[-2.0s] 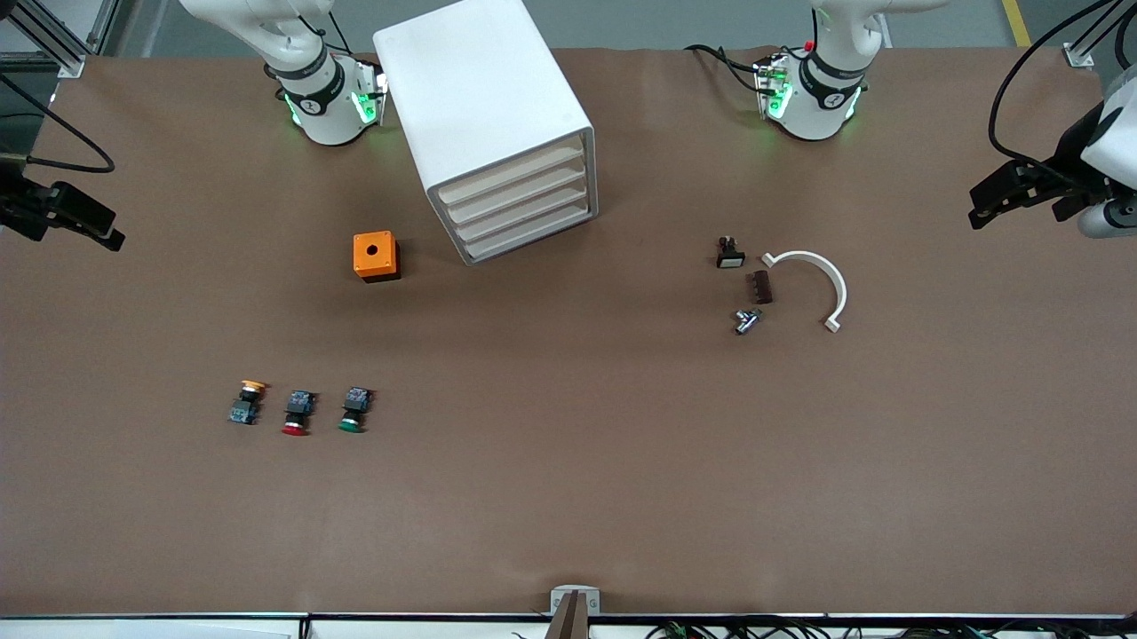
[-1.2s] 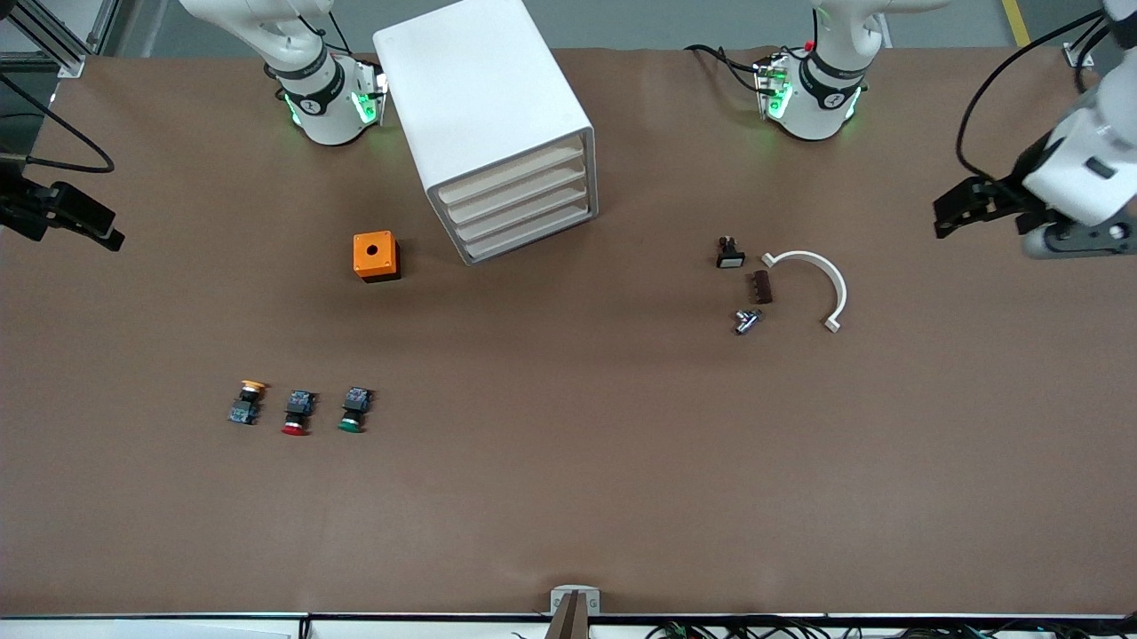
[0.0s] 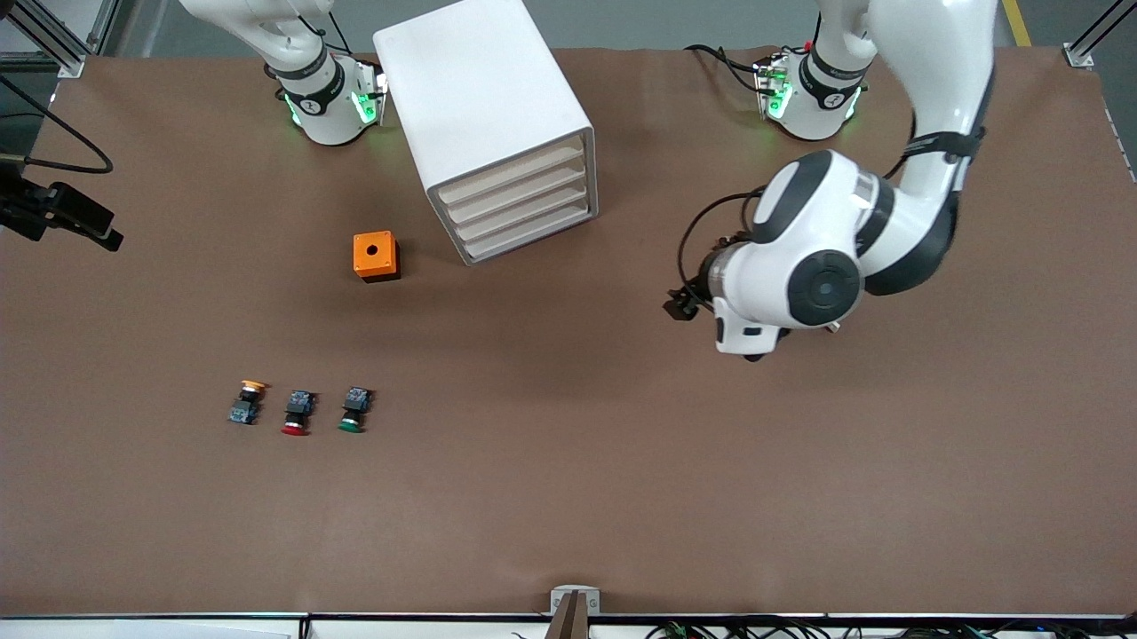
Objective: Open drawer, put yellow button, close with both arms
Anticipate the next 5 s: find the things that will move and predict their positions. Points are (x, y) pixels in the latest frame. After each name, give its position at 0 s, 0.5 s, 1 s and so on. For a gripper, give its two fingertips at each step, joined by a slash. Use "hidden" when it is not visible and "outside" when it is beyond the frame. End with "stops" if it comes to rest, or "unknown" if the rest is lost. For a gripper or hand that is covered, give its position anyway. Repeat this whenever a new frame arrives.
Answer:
white cabinet drawer: (492, 122) (492, 122) (492, 122) (492, 122) (492, 122) (492, 122) (493, 125) (510, 161) (526, 197) stops
robot's left gripper: (673, 294)/(713, 254) (617, 273)/(641, 222) (590, 254)/(591, 203) (576, 228)/(564, 186) (551, 204)/(540, 171) (532, 180)/(525, 158) (525, 172)/(523, 166) (563, 235)/(562, 229) (569, 253)/(569, 241) (617, 310)/(621, 266) (698, 352)/(706, 301)
robot's right gripper: (44, 234)/(116, 244) (41, 234)/(113, 244) (40, 234)/(112, 244) (36, 233)/(107, 244) (42, 250)/(111, 261) (122, 346)/(180, 356) (167, 393)/(218, 403) (196, 409)/(243, 418) (211, 416)/(252, 423) (225, 418)/(247, 421) (223, 408)/(243, 411)

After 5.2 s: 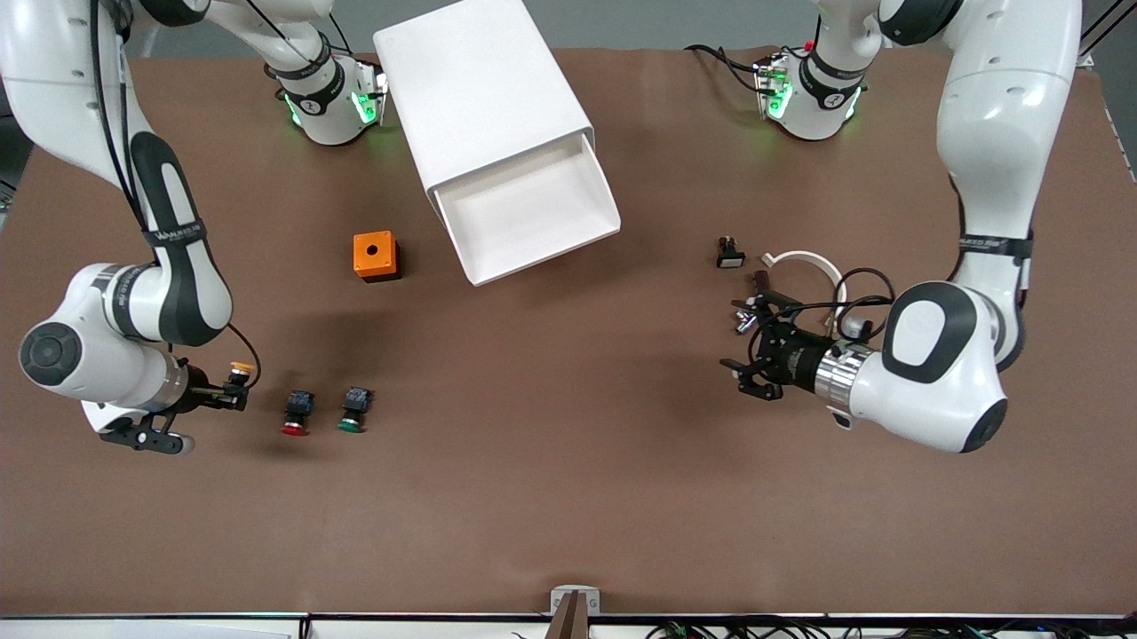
yellow push button: (236, 382) (287, 334) (343, 288) (433, 253) (500, 237) (512, 239) (520, 241) (526, 243) (526, 243) (518, 229) (505, 202)
white cabinet drawer: (522, 199) (522, 199) (522, 199) (522, 199) (522, 199) (522, 199) (522, 199) (522, 199) (522, 199) (516, 183) (504, 155)
robot's left gripper: (722, 359)/(733, 305) (782, 361)/(804, 307) (757, 350)/(794, 304) (704, 336)/(753, 305) (651, 337)/(702, 314) (639, 335)/(692, 319) (637, 335)/(689, 320) (625, 333)/(676, 319) (587, 304)/(638, 294) (553, 265)/(602, 254) (529, 230)/(579, 223)
robot's right gripper: (218, 401)/(238, 405) (246, 355)/(267, 365) (316, 301)/(334, 318) (403, 260)/(419, 280) (470, 239)/(481, 261) (505, 246)/(516, 266) (494, 233)/(516, 281) (369, 259)/(402, 309) (212, 295)/(263, 332) (77, 299)/(143, 316) (32, 258)/(103, 271)

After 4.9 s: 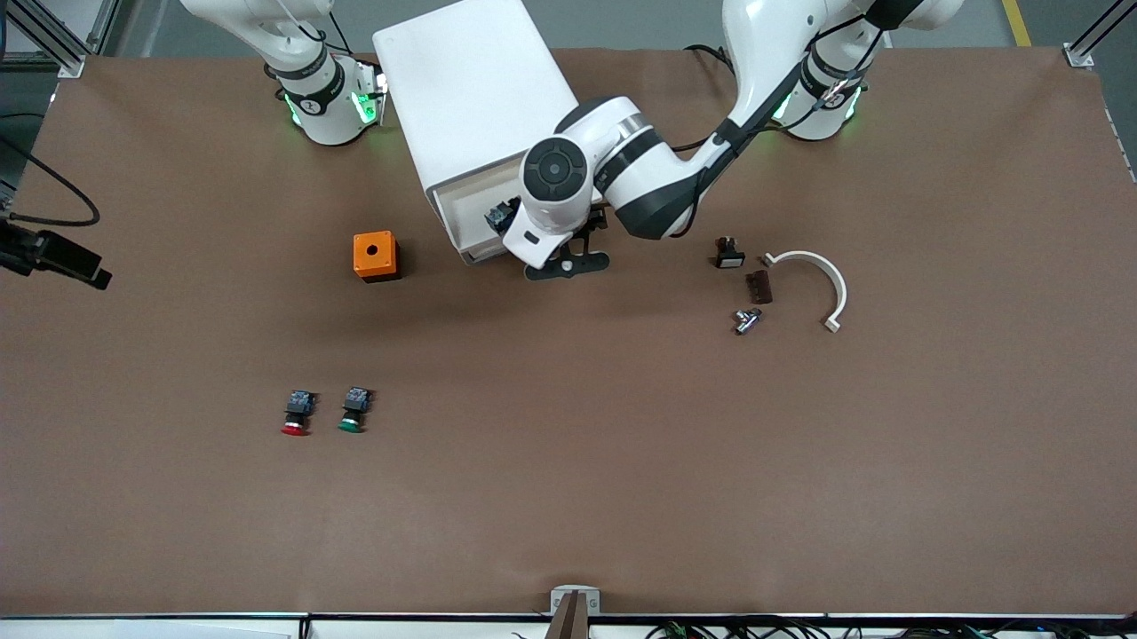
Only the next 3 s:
yellow push button: (508, 211) (494, 176) stops
white cabinet drawer: (508, 165) (492, 124) stops
robot's left gripper: (533, 236)/(583, 228) (513, 201)/(562, 193) (519, 212)/(568, 203) (625, 294)/(679, 274) (809, 328)/(861, 297) (927, 281)/(998, 257) (961, 219)/(1035, 208)
robot's right gripper: (33, 267)/(104, 280) (32, 229)/(102, 241) (34, 234)/(104, 246) (25, 238)/(95, 252) stops

